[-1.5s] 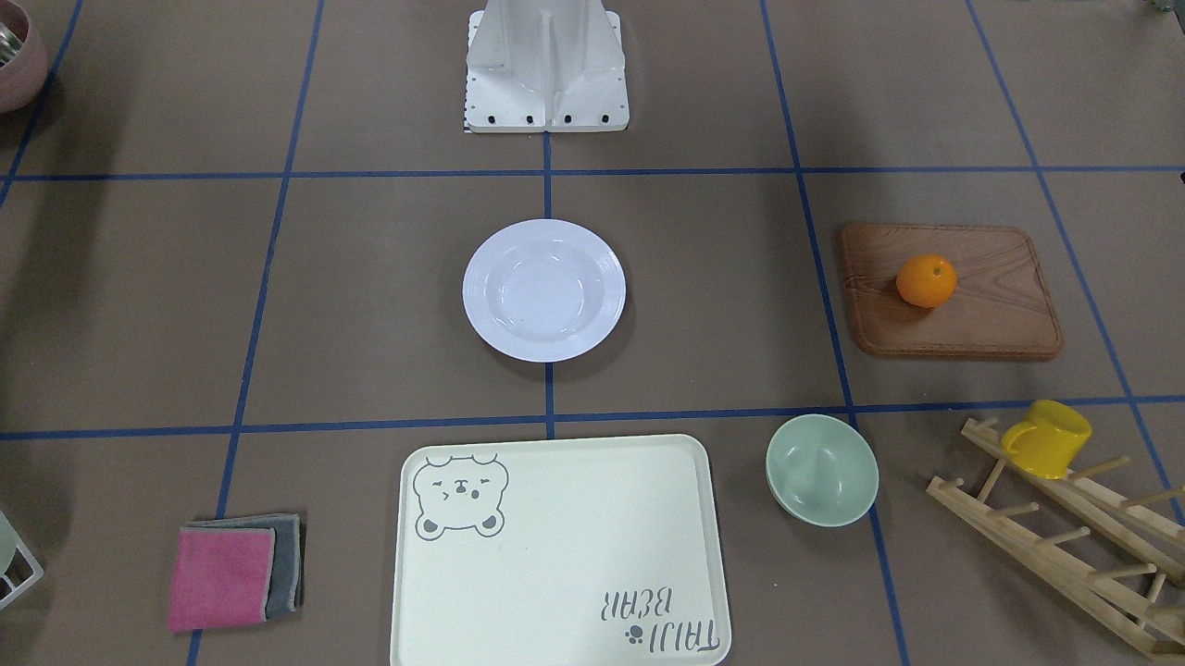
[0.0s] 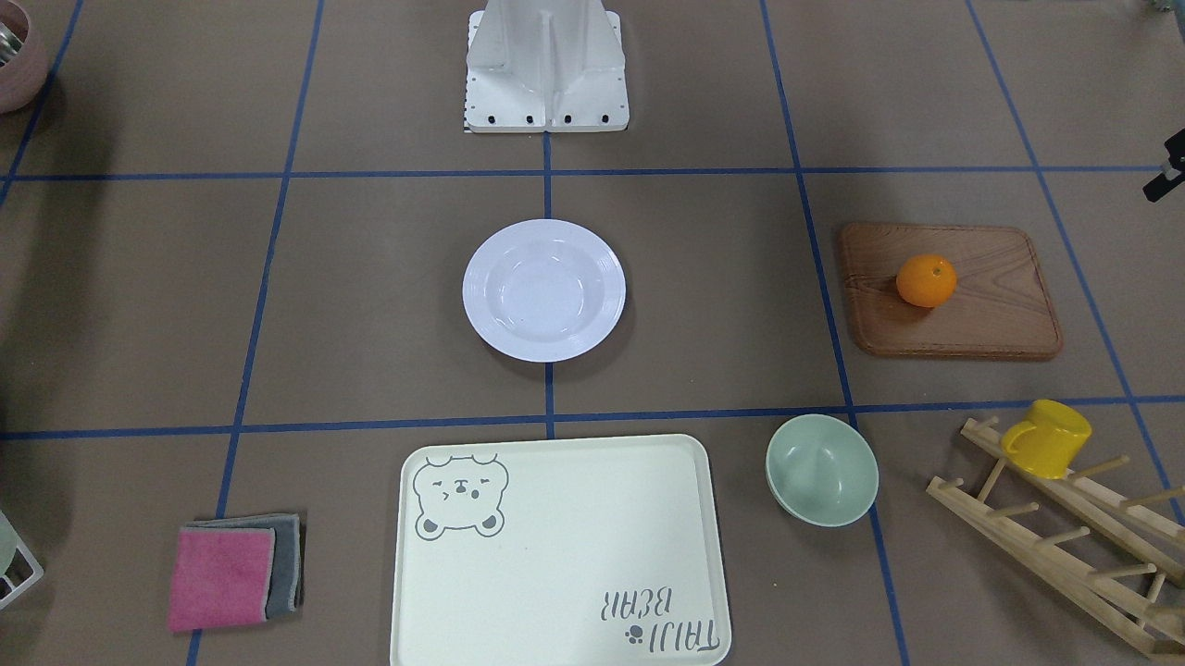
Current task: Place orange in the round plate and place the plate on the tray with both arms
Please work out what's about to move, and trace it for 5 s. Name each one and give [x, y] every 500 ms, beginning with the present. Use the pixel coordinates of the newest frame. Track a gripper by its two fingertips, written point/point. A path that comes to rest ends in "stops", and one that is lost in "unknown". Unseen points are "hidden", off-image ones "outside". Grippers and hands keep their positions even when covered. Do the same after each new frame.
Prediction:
orange: [926, 281] [926, 281] [926, 281] [921, 281] [864, 284] [807, 286] [743, 289] [646, 289] [563, 289] stops
robot's left gripper: outside/[1150, 198] [1106, 259]/[1040, 238] [994, 282]/[929, 267] [965, 282]/[904, 269] [954, 289]/[897, 276] [900, 289]/[850, 275] [761, 288]/[706, 284] [627, 289]/[573, 290] [585, 291]/[533, 292] [600, 296]/[535, 295] [809, 331]/[736, 320]
robot's right gripper: outside outside outside outside outside outside outside outside [11, 260]/outside [83, 272]/[11, 285] [252, 254]/[198, 258]

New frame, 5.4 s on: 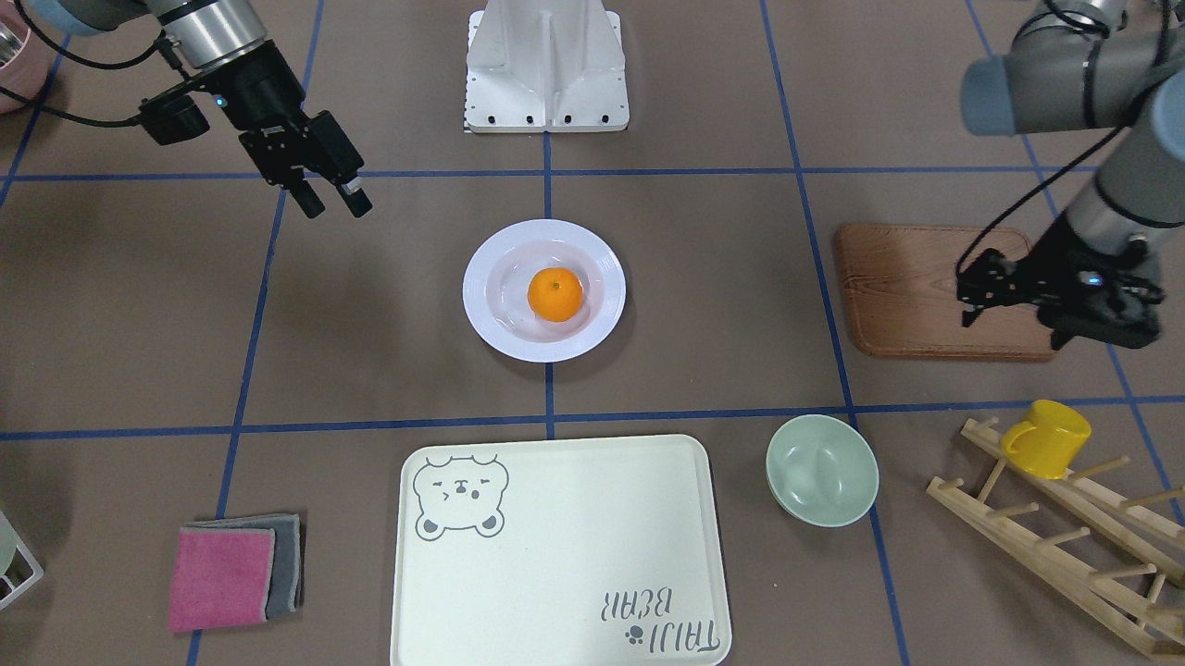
orange: [556, 294] [556, 294] [556, 294] [556, 294] [557, 298] [565, 317] [573, 335] [578, 408] [580, 503] [570, 518] [561, 532]
white round plate: [544, 290] [544, 290] [544, 290] [544, 290] [545, 293] [546, 303] [548, 314] [548, 381] [549, 474] [559, 505] [569, 536]
robot's left gripper: [1047, 344]/[964, 323] outside outside stops
robot's right gripper: [361, 211]/[318, 214] [435, 164]/[401, 170] [483, 177]/[462, 179] [489, 226]/[475, 219] [503, 262]/[489, 253] [509, 272]/[504, 269] [510, 267]/[509, 266] [484, 308]/[483, 307] [514, 422]/[513, 421] [542, 484]/[540, 480] [516, 420]/[479, 404]

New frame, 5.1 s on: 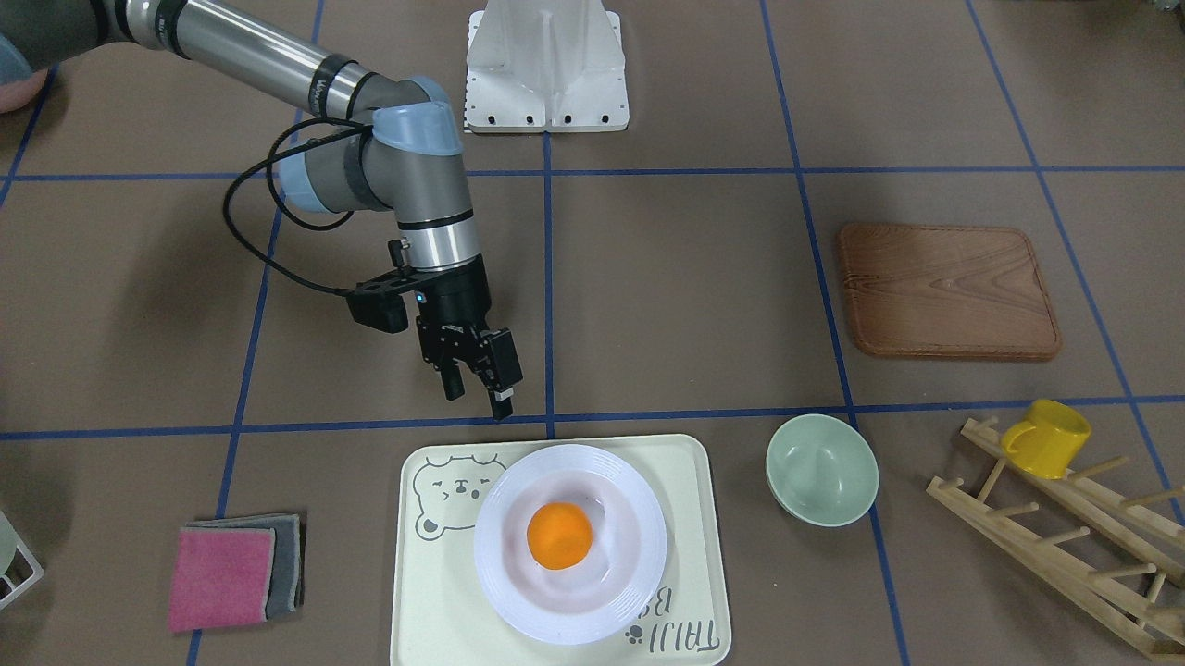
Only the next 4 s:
robot's right gripper: [498, 416]/[454, 398] [297, 410]/[222, 396] [15, 384]/outside outside outside outside outside outside outside

